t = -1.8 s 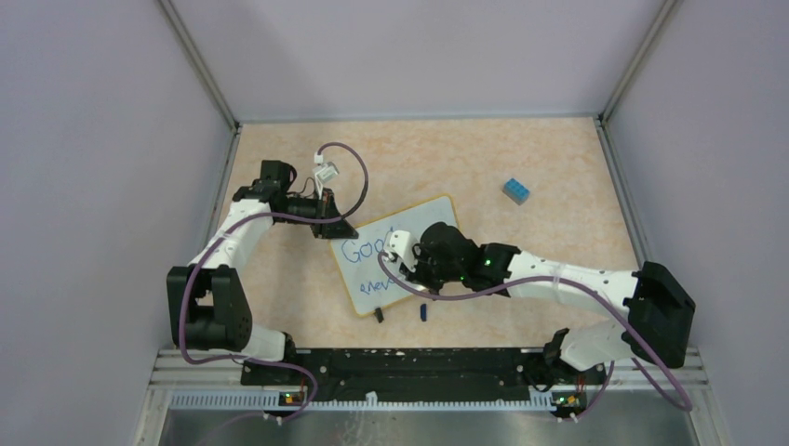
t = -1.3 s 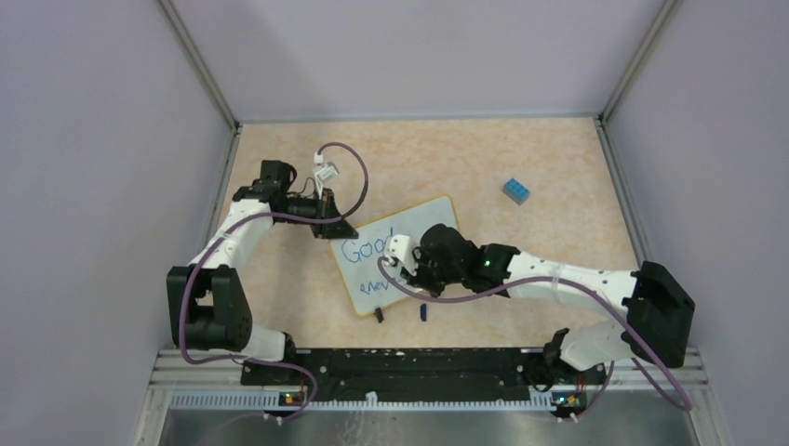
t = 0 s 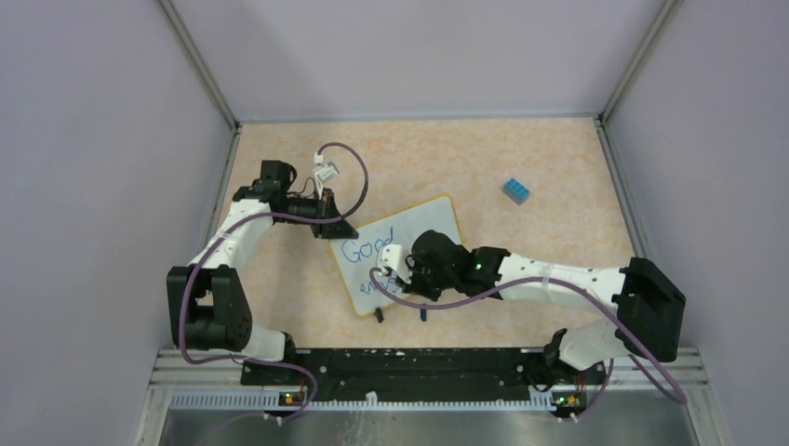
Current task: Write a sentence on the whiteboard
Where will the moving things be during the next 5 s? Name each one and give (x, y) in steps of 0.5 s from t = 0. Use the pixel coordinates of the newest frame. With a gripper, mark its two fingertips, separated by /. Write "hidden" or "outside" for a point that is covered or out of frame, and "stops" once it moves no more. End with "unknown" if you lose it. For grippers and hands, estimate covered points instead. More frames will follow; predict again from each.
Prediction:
white marker pen: (408, 290) (415, 285) (420, 282) (419, 284) (421, 282) (422, 280) (422, 281) (419, 287) (416, 291) (432, 281) (439, 274)
robot's right gripper: (410, 288)/(410, 286) (412, 279)/(413, 277) (413, 273)/(413, 270) (414, 274)/(414, 272) (417, 277)/(417, 275) (418, 273)/(419, 270) (418, 272)/(418, 270) (416, 283)/(417, 281) (413, 292)/(413, 290) (427, 274)/(428, 272) (430, 272)/(430, 270)

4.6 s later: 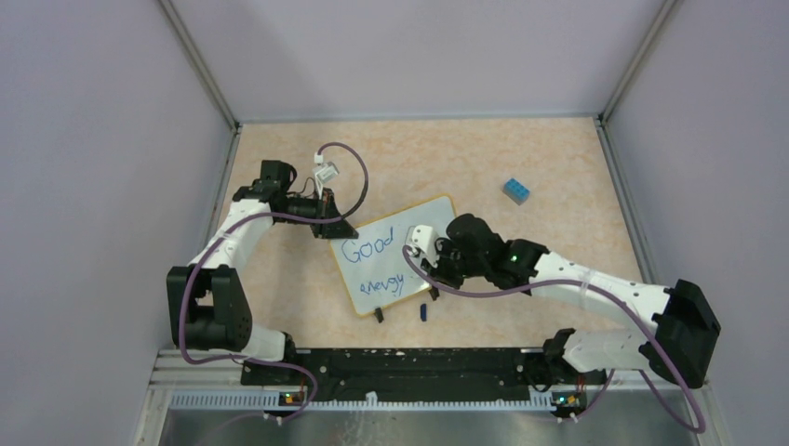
white marker pen: (438, 277) (440, 272) (436, 271) (433, 273) (429, 282) (424, 288) (429, 280) (436, 273) stops

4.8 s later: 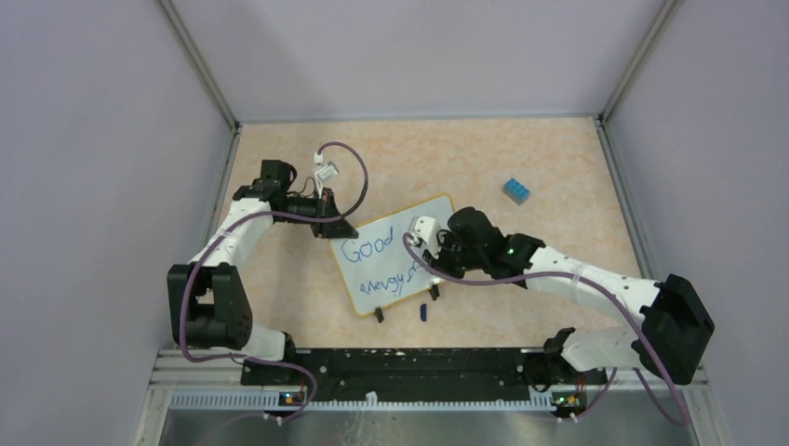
white marker pen: (439, 272) (442, 274) (442, 273) (441, 273) (441, 274) (443, 270) (446, 264) (451, 260) stops
robot's right gripper: (431, 268)/(432, 266) (436, 274)/(437, 272) (437, 266)/(438, 264) (436, 269)/(436, 267) (439, 269)/(439, 267) (439, 266)/(440, 264) (436, 265)/(437, 263) (444, 260)/(445, 258) (442, 261)/(443, 259) (446, 268)/(446, 267) (447, 262)/(448, 260)

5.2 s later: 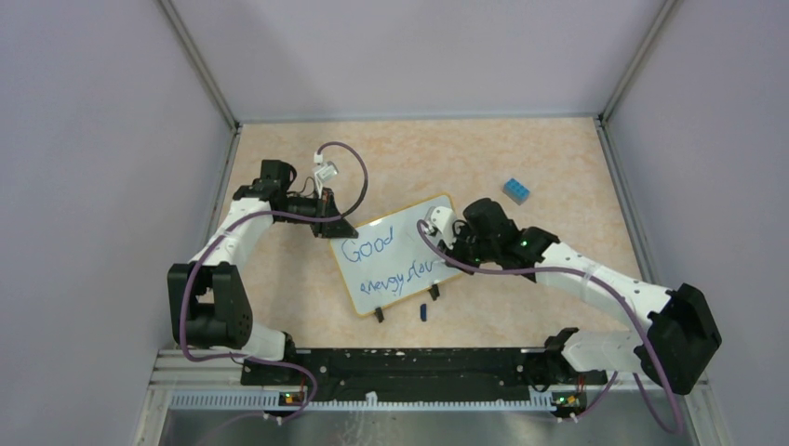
robot's right gripper: (448, 260)/(449, 258) (448, 260)/(449, 258) (452, 266)/(452, 264) (454, 256)/(455, 254) (455, 250)/(456, 248) (461, 253)/(462, 252) (459, 255)/(460, 253) (457, 257)/(458, 255) (461, 257)/(462, 255) (464, 259)/(465, 257) (457, 267)/(458, 266)

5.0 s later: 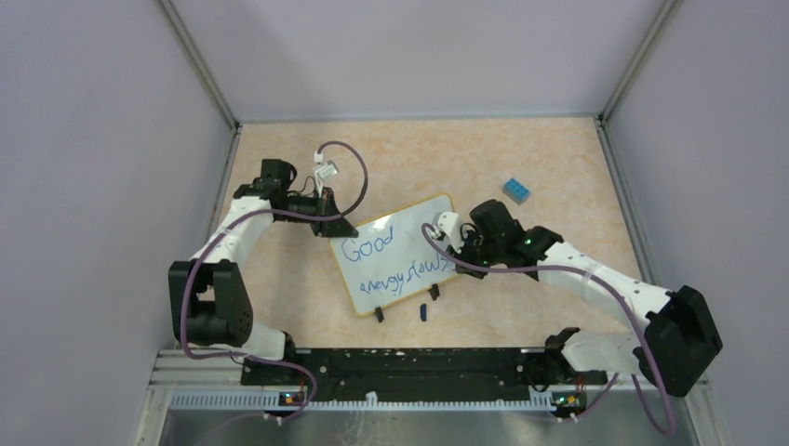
white marker pen: (461, 264) (470, 260) (467, 260) (468, 261) (472, 249) (482, 210) (492, 200) stops
robot's left gripper: (358, 233)/(358, 233) (358, 233)/(358, 233) (358, 233)/(358, 233) (352, 225)/(357, 230) (342, 184)/(350, 198) (406, 231)/(404, 252) (432, 310)/(415, 325) (433, 317)/(418, 325) (425, 313)/(412, 318) (425, 312)/(423, 314) (431, 311)/(427, 316)
robot's right gripper: (457, 268)/(458, 266) (465, 264)/(465, 262) (465, 263)/(466, 261) (455, 262)/(456, 261) (461, 249)/(462, 247) (486, 206)/(487, 205) (496, 202)/(498, 201) stops

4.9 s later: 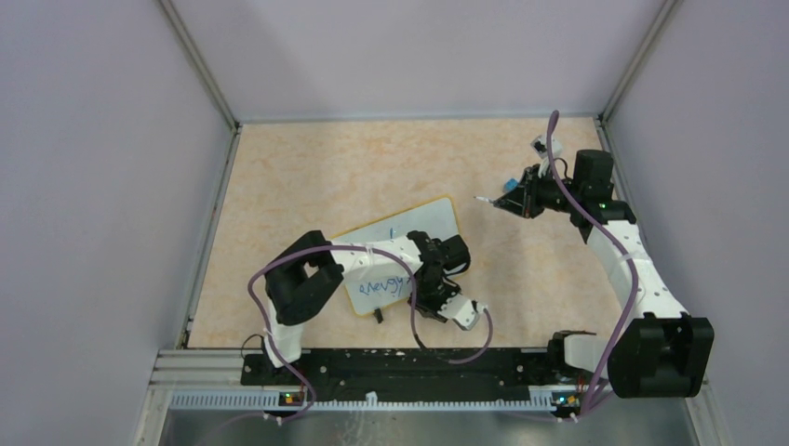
white marker pen: (497, 202) (496, 203) (490, 217) (473, 244) (461, 252) (460, 250) (458, 251) (456, 251) (451, 250) stops
robot's left gripper: (431, 310)/(425, 317) (431, 319)/(431, 319) (428, 254)/(428, 254) (414, 256)/(414, 256) (418, 256)/(418, 256) (420, 259)/(420, 259) (420, 259)/(420, 259) (423, 259)/(423, 259) (423, 258)/(423, 258) (422, 257)/(422, 257) (431, 256)/(431, 256)
robot's right gripper: (496, 201)/(497, 201) (495, 202)/(497, 201) (488, 215)/(489, 214) (469, 244)/(469, 243) (458, 252)/(458, 251) (457, 249)/(457, 248) (455, 251)/(455, 250) (454, 250)/(454, 249) (452, 249)/(452, 248) stops

